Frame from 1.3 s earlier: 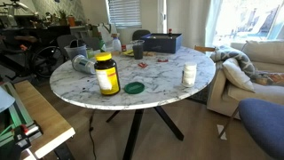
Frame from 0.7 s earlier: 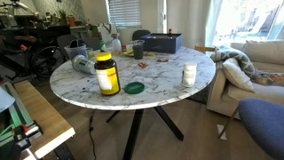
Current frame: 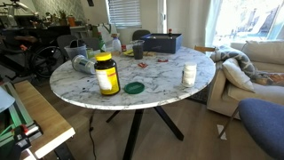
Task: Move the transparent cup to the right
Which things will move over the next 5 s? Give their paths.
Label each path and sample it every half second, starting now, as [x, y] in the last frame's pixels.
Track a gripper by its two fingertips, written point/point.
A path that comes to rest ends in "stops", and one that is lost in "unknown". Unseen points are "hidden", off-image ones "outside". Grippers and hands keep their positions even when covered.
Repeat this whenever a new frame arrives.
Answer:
silver patterned tumbler: [84, 65] [84, 65] [84, 65] [84, 65] [84, 65] [84, 65] [84, 65] [84, 65] [84, 65] [79, 66] [74, 68]
gripper: outside/[92, 6] [82, 14]/[74, 21] [63, 19]/[60, 22] [57, 19]/[55, 20] [67, 35]/[62, 34] [72, 41]/[68, 40] [74, 46]/[71, 44] [78, 45]/[74, 43] [79, 52]/[76, 50] [77, 55]/[77, 54] [79, 51]/[79, 51]

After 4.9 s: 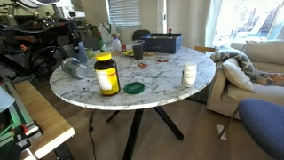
transparent plastic cup: [76, 54] [82, 47] [95, 39] [109, 33] [124, 25] [139, 29] [149, 31] [155, 30] [165, 39] [167, 44] [163, 47]
silver patterned tumbler: [75, 68] [69, 70] stops
gripper: [78, 53]/[78, 53] [83, 45]/[82, 45] [94, 38]/[94, 38] [103, 36]/[103, 36] [121, 23]/[121, 23] [139, 31]/[140, 31] [142, 30]/[143, 30] [153, 29]/[153, 29] [163, 39]/[163, 38] [167, 44]/[167, 44] [161, 48]/[161, 48]

